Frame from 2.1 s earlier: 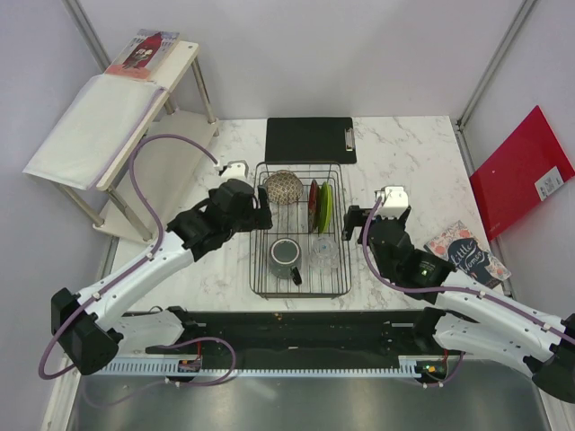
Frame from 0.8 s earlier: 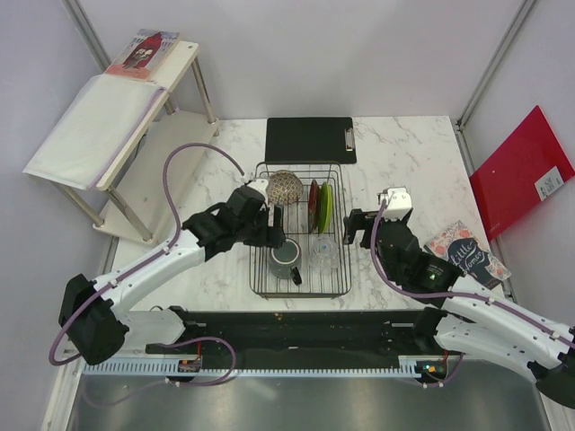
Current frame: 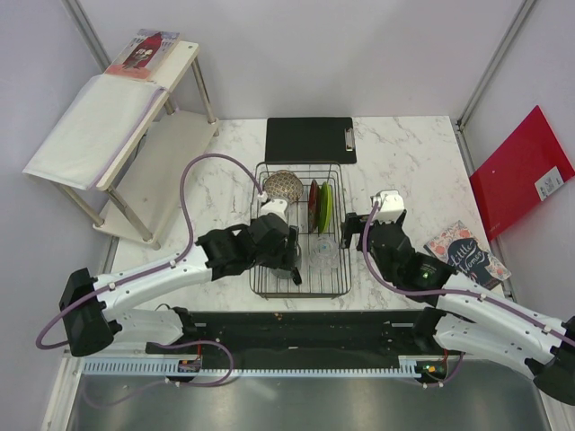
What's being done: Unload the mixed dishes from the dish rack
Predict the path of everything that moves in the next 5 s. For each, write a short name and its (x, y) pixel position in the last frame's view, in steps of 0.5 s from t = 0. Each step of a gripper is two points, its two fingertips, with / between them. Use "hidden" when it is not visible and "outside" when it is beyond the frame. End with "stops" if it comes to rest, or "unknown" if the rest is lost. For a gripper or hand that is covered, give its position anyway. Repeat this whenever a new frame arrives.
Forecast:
dark green mug: (285, 259) hidden (285, 259) hidden hidden hidden hidden (281, 238) (286, 218) (296, 222) (305, 196)
robot's left gripper: (272, 252)/(296, 257) (277, 274)/(296, 274) (286, 268)/(300, 265) (291, 274)/(305, 270) (288, 274)/(291, 273) (277, 282)/(287, 279) (281, 282)/(285, 281) (279, 268)/(283, 268) (271, 248)/(274, 250) (300, 266)/(302, 270) (319, 234)/(319, 237)
robot's right gripper: (342, 224)/(374, 221) (342, 227)/(373, 224) (343, 226)/(374, 224) (342, 231)/(373, 227) (343, 232)/(373, 229) (343, 233)/(373, 230) (343, 234)/(373, 231) (344, 233)/(373, 230) (351, 220)/(377, 221) (334, 224)/(354, 217) (349, 228)/(364, 215)

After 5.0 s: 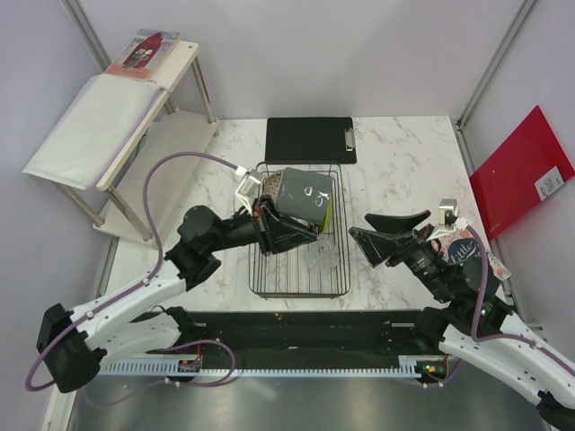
dark green mug: (304, 196) (316, 200) (314, 207) (318, 206) (353, 177) (385, 111) (414, 146) (432, 166) (428, 179) stops
robot's left gripper: (316, 233)/(316, 236) (326, 241)/(325, 244) (324, 248)/(322, 250) (324, 249)/(322, 253) (272, 197)/(290, 197) (256, 220)/(282, 213) (257, 237)/(283, 232) (257, 248)/(284, 242) stops
robot's right gripper: (350, 227)/(364, 214) (338, 219)/(355, 206) (321, 197)/(339, 186) (318, 195)/(320, 193) (364, 180)/(368, 181) (407, 109)/(410, 110) (428, 155)/(431, 157) (442, 179)/(444, 181) (434, 186)/(443, 193) (427, 169)/(444, 185) (372, 160)/(392, 174)

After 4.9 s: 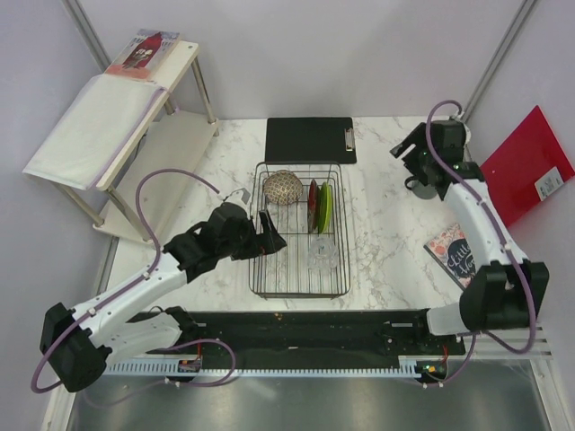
clear drinking glass: (323, 253) (323, 253) hidden hidden hidden (302, 241) (305, 238) (306, 237) (308, 241) (343, 194) (384, 128)
robot's left gripper: (258, 248)/(284, 243) (276, 245)/(306, 250) (303, 243)/(333, 256) (311, 246)/(335, 257) (301, 251)/(323, 261) (289, 229)/(303, 240) (300, 229)/(298, 233) (302, 230)/(295, 234) (304, 234)/(299, 237) (279, 209)/(289, 212) (260, 230)/(281, 224)
robot's right gripper: (393, 151)/(411, 169) (345, 210)/(367, 214) (356, 211)/(377, 214) (356, 216)/(377, 219) (358, 217)/(379, 219) (353, 222)/(370, 224) (343, 229)/(351, 224) (327, 235)/(331, 229) (302, 242)/(306, 237) (344, 197)/(346, 197) (398, 132)/(400, 134)

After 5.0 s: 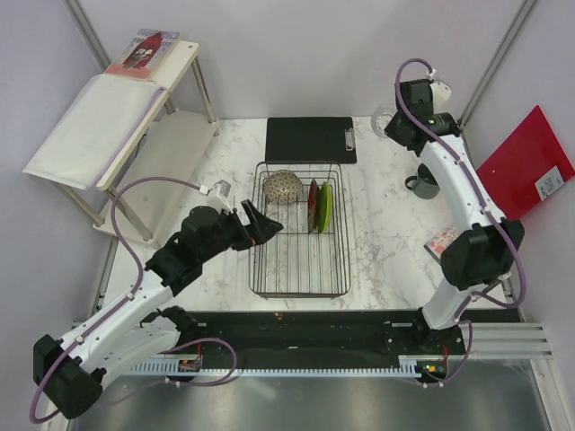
clear drinking glass: (386, 123) (446, 153) (439, 161) (432, 165) (427, 176) hidden (427, 176) stops
red floral plate: (313, 207) (313, 207) (313, 207) (313, 207) (313, 207) (313, 207) (313, 207) (313, 207) (313, 207) (313, 205) (313, 194)
robot's left gripper: (259, 231)/(281, 225) (258, 235)/(280, 229) (258, 240)/(280, 234) (258, 241)/(280, 235) (258, 243)/(281, 237) (259, 242)/(282, 235) (271, 213)/(297, 214) (299, 202)/(320, 206) (312, 204)/(323, 206) (317, 206)/(317, 206) (314, 198)/(314, 198)
robot's right gripper: (397, 132)/(400, 134) (454, 167)/(456, 169) (444, 181)/(446, 183) (438, 175)/(440, 177) (428, 175)/(435, 184) (383, 132)/(397, 145) (336, 205)/(352, 208) (348, 195)/(362, 195) (347, 201)/(362, 201) stops

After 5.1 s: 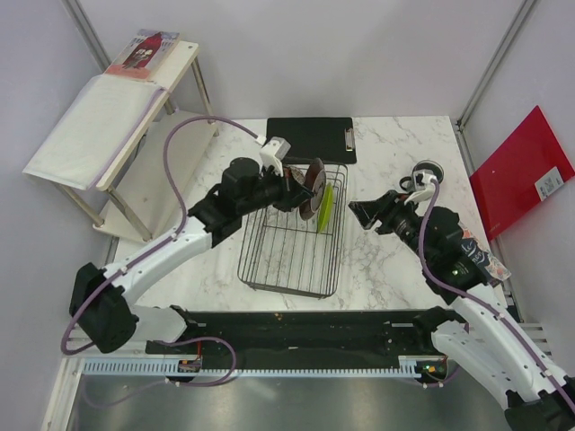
red floral plate: (313, 189) (305, 186) (300, 220) (316, 226) (320, 225) (337, 223) (389, 210) (386, 235) (381, 230) (380, 234) (380, 234)
robot's left gripper: (312, 193)/(312, 193) (299, 192)/(299, 192) (301, 239)/(301, 239) (313, 248)/(313, 248) (318, 247)/(318, 247) (313, 230)/(320, 253) (240, 187)/(276, 202) (250, 214)/(283, 227) (255, 219)/(287, 232) (260, 226)/(291, 240) (286, 213)/(316, 231)
robot's right gripper: (351, 203)/(366, 203) (362, 191)/(379, 191) (350, 194)/(368, 195) (335, 208)/(351, 209) (334, 219)/(344, 219) (351, 218)/(351, 218) (413, 209)/(413, 209) (402, 239)/(402, 239) (391, 235)/(401, 247) (389, 238)/(403, 251) (390, 232)/(403, 242)

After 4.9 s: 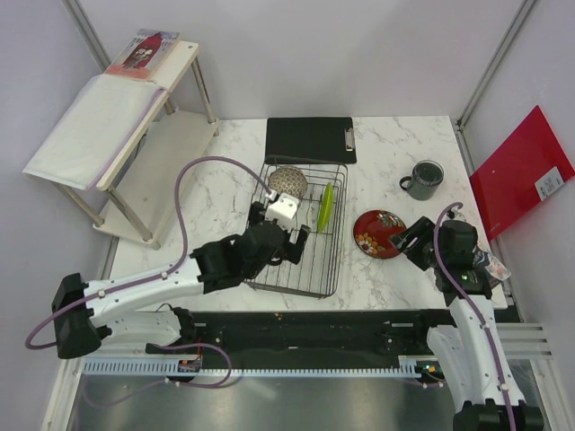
lime green plate: (325, 207) (325, 207) (325, 207) (325, 207) hidden (324, 201) (314, 200) (308, 202) hidden hidden (292, 175)
wire dish rack: (295, 228) (295, 228) (295, 228) (295, 228) (292, 221) (290, 220) (283, 217) (277, 216) (272, 215) (270, 215) (267, 215)
brown patterned bowl: (287, 183) (287, 183) (287, 183) (287, 183) (292, 176) (292, 175) (283, 173) (275, 173) (268, 173) stops
robot's left gripper: (273, 222)/(304, 237) (302, 183)/(330, 200) (321, 194)/(343, 209) (324, 207)/(336, 215) (331, 213)/(331, 213) (326, 214)/(326, 214) (317, 212)/(317, 212) (312, 222)/(312, 222) (306, 219)/(306, 219) (295, 196)/(295, 196) (298, 208)/(298, 208)
robot's right gripper: (390, 238)/(403, 249) (388, 231)/(400, 240) (386, 229)/(397, 238) (385, 228)/(396, 237) (385, 228)/(396, 238) (368, 211)/(379, 221) (340, 206)/(353, 214) (329, 196)/(341, 203) (316, 189)/(329, 196) (335, 174)/(351, 180) (347, 179)/(364, 184)

